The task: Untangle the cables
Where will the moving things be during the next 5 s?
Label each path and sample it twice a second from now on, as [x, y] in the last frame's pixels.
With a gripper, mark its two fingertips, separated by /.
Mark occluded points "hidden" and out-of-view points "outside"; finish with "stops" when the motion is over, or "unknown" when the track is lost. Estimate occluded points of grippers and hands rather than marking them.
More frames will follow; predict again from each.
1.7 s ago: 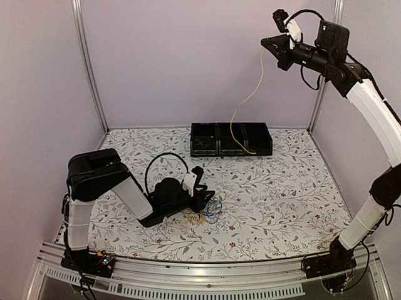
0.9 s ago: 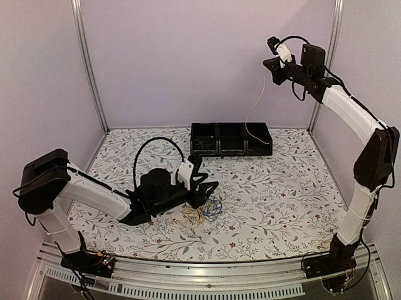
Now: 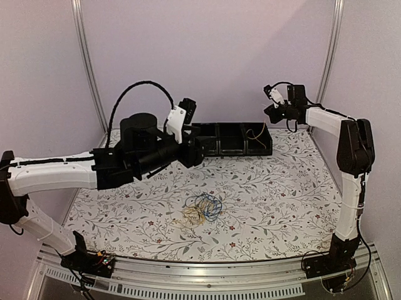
yellow cable: [194, 214] [194, 214] [194, 214] [194, 214] [194, 214] [194, 214] [194, 214] [194, 214] [197, 194] [198, 180] [199, 175]
yellow cable: [198, 212] [198, 212] [198, 212] [198, 212] [198, 212] [198, 212] [198, 212] [198, 212] [199, 210] [200, 203] [201, 201]
robot's left gripper: [199, 130]/[215, 140] [173, 119]/[186, 124] [167, 117]/[179, 121] [168, 117]/[180, 121] [168, 117]/[180, 121] [179, 141]/[188, 144] [172, 182]/[183, 188] [179, 188]/[185, 193] [191, 160]/[192, 160] [193, 135]/[194, 135] [195, 133]/[195, 133]
robot's right gripper: [266, 111]/[266, 110] [260, 127]/[260, 127] [257, 137]/[257, 137] [257, 135]/[261, 131] [259, 121]/[266, 116] [233, 168]/[236, 157] [237, 184]/[238, 173] [237, 187]/[238, 176] [234, 176]/[236, 165] [223, 135]/[224, 120] [219, 128]/[218, 120]

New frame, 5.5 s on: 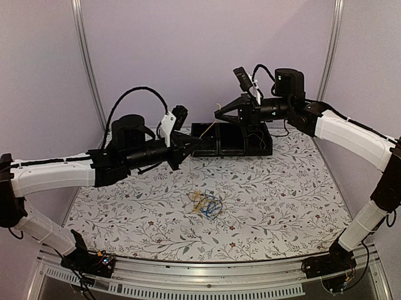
yellow cable: [200, 176] [219, 147] [240, 123] [251, 118] [251, 143] [240, 173] [223, 189] [222, 189] [221, 189] [226, 137] [237, 127]
yellow cable: [201, 202] [208, 202] [211, 201] [211, 199] [213, 196] [214, 194] [214, 194] [214, 194] [217, 194] [233, 189] [227, 196]
blue cable: [211, 207] [212, 208] [211, 207] [210, 200] [209, 197] [208, 196] [208, 196] [208, 196] [209, 197] [226, 192] [210, 199]
robot's left gripper: [201, 142]/[201, 142] [209, 190]/[210, 192] [207, 196]/[209, 197] [207, 191]/[207, 191] [189, 195]/[193, 198] [186, 189]/[189, 191] [184, 181]/[190, 184] [190, 183]/[198, 189] [208, 185]/[216, 191] [220, 194]/[221, 196] [202, 198]/[202, 198]
robot's right gripper: [217, 114]/[217, 114] [246, 64]/[246, 64] [286, 17]/[286, 17] [316, 5]/[316, 5] [327, 25]/[327, 25] [315, 119]/[316, 119] [289, 171]/[294, 155] [242, 193]/[243, 176] [231, 184]/[231, 183] [236, 115]/[236, 115] [253, 95]/[253, 95]

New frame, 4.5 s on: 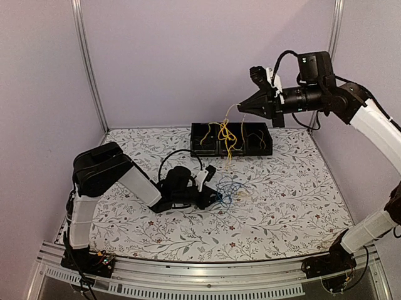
yellow cable: [227, 134] [238, 127] [237, 156] [234, 156] [234, 157] [236, 158] stops
yellow cable: [234, 189] [227, 197] [233, 205] [232, 205] [223, 208] [211, 212] [201, 215] stops
blue cable: [227, 192] [209, 200] [195, 200] [195, 201] [193, 202] [190, 202] stops
robot's left gripper: [220, 195]/[221, 196] [199, 197]/[199, 197] [189, 178]/[196, 186] [217, 176]/[223, 186] [229, 183]/[229, 183] [180, 190]/[184, 192] [182, 168]/[192, 174] [218, 170]/[227, 175] [233, 172]/[237, 174] [237, 172]/[238, 173] [235, 176]/[235, 176]
robot's right gripper: [239, 109]/[239, 109] [252, 99]/[252, 99] [244, 137]/[244, 137] [242, 137]/[242, 137] [244, 125]/[244, 125] [264, 85]/[264, 85] [245, 144]/[245, 144] [240, 147]/[240, 147] [240, 150]/[240, 150] [240, 149]/[240, 149] [246, 140]/[246, 140]

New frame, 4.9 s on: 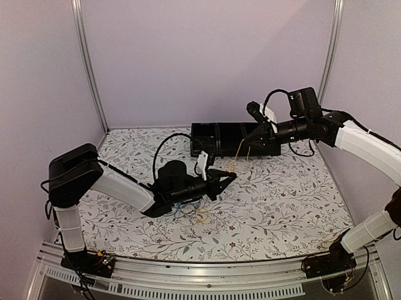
yellow cable: [235, 163] [239, 150] [242, 137] [238, 162] [228, 208] [226, 222] [226, 222] [226, 222] [228, 225] [223, 210] [226, 200]
robot's left gripper: [235, 177]/[235, 177] [222, 205]/[222, 205] [220, 192]/[220, 192] [211, 207]/[211, 207] [190, 201]/[197, 207] [213, 195]/[216, 199] [232, 210]/[236, 213] [230, 219]/[234, 222] [236, 217]/[236, 218] [223, 200]/[223, 200] [232, 184]/[232, 184]
robot's right gripper: [244, 141]/[244, 141] [254, 120]/[254, 120] [273, 83]/[273, 83] [267, 120]/[267, 120] [266, 193]/[267, 189] [259, 200]/[258, 192] [252, 204]/[252, 198] [253, 198]/[254, 191] [253, 195]/[254, 189] [249, 186]/[250, 179] [236, 190]/[235, 183]

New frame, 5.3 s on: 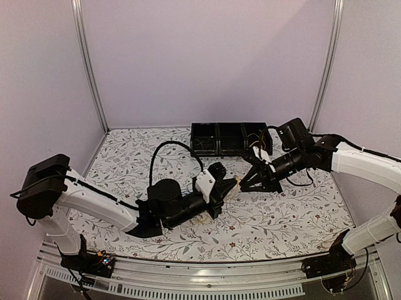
yellow cable: [231, 196] [233, 200] [233, 201] [232, 200] [233, 200] [236, 201] [232, 200] [220, 199] [230, 201] [234, 197] [235, 197]
robot's left gripper: [235, 182]/[236, 182] [238, 187]/[238, 187] [238, 187]/[238, 187] [236, 186]/[236, 186] [237, 186]/[237, 186] [240, 187]/[240, 187] [237, 185]/[237, 185] [219, 181]/[219, 181] [229, 186]/[229, 186] [234, 184]/[234, 184] [233, 184]/[233, 184]
robot's right gripper: [241, 189]/[241, 185] [247, 179]/[246, 173] [243, 186]/[241, 180] [243, 188]/[242, 180] [243, 187]/[242, 181] [241, 185]/[241, 185] [243, 182]/[243, 182] [241, 185]/[239, 173] [239, 173]/[238, 167] [239, 173]/[237, 171] [239, 169]/[237, 168]

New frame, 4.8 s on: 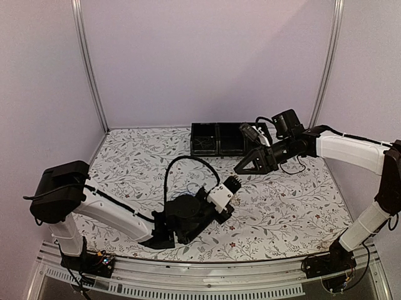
yellow cable: [235, 197] [234, 196] [235, 196] [235, 195] [235, 194] [234, 190] [235, 190] [235, 183] [232, 170] [235, 169] [235, 169]
robot's left gripper: [234, 185]/[234, 185] [233, 183]/[233, 183] [234, 181]/[234, 181] [235, 180]/[235, 180] [235, 180]/[235, 181] [234, 177]/[234, 177] [236, 179]/[237, 179] [239, 182]/[239, 182] [239, 182]/[239, 182] stops

